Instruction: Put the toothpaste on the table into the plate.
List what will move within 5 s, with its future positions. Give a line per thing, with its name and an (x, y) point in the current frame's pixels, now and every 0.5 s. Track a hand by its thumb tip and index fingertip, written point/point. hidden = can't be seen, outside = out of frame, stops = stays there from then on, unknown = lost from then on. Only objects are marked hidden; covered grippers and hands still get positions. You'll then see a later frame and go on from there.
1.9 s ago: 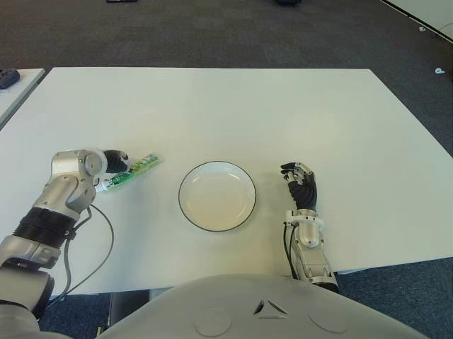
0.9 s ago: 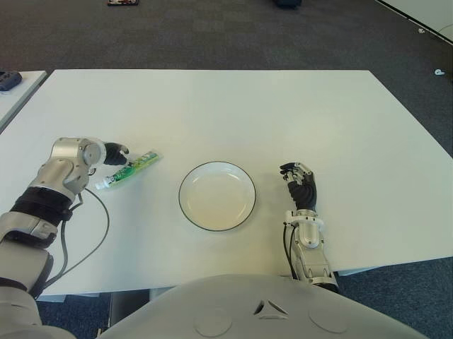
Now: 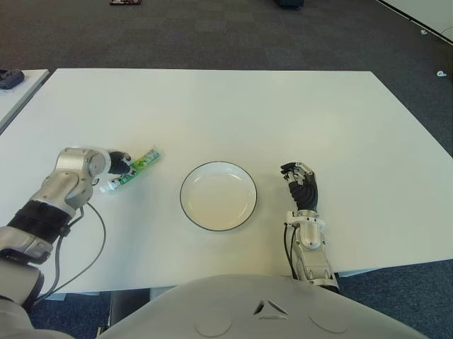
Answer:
green toothpaste tube: (132, 170) (134, 174) (134, 174) (135, 174) (139, 176) (142, 176) (141, 174) (140, 173) (135, 172) (130, 169) (130, 170)
left robot hand: (134, 172)/(130, 159) (133, 179)/(130, 162) (133, 179)/(132, 163) (137, 185)/(137, 167) (141, 188)/(141, 169) (147, 189)/(145, 169) (152, 183)/(148, 164) (157, 177)/(150, 160) (152, 175)/(150, 159) (146, 173)/(149, 158) (145, 173)/(149, 158)

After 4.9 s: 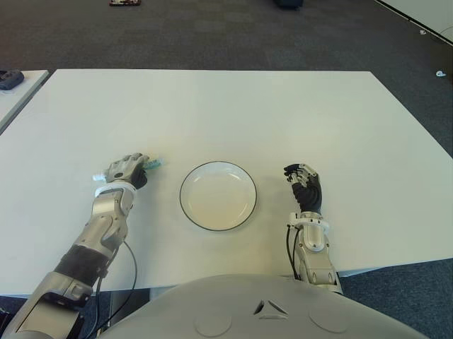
green toothpaste tube: (130, 169) (131, 170) (133, 170) (138, 165) (142, 145) (160, 138) (185, 141) (207, 159) (220, 176) (223, 182) (222, 183)
left robot hand: (145, 173)/(149, 158) (147, 173)/(150, 159) (148, 174)/(150, 159) (153, 168)/(156, 153) (156, 148)/(160, 133) (172, 144)/(181, 128) (194, 147)/(207, 133) (213, 168)/(228, 156) (224, 185)/(238, 176) (226, 189)/(240, 182) (225, 192)/(240, 183)

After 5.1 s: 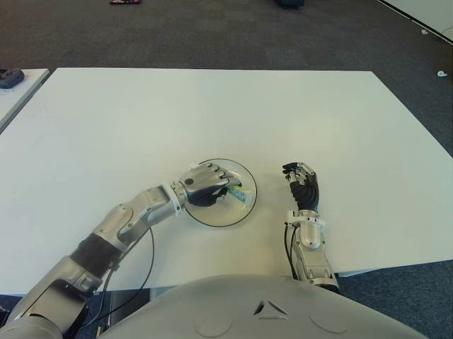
green toothpaste tube: (222, 184) (212, 191) stops
left robot hand: (225, 194)/(241, 184) (229, 196)/(243, 164) (229, 189)/(238, 153) (223, 174)/(223, 137) (196, 138)/(177, 110) (177, 132)/(165, 125) (175, 140)/(170, 133) (172, 149)/(176, 141) (174, 157)/(179, 151) (174, 162)/(179, 157) (171, 165)/(177, 159)
right robot hand: (292, 172)/(282, 167) (291, 172)/(282, 167) (291, 172)/(281, 167) (290, 171)/(281, 166) (291, 170)/(282, 165) (291, 169)/(282, 164) (290, 167)/(281, 162) (290, 165)/(280, 161) stops

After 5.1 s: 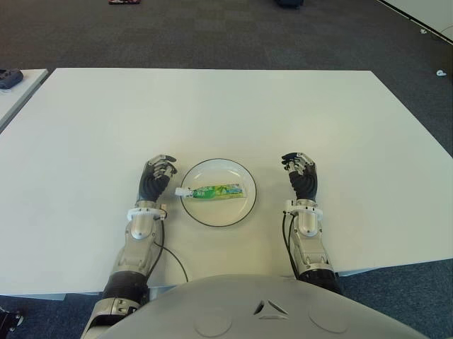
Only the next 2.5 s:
right robot hand: (291, 162)/(282, 157) (290, 162)/(281, 157) (290, 163)/(281, 158) (288, 164)/(279, 160) (285, 166)/(276, 162) (282, 170)/(273, 165)

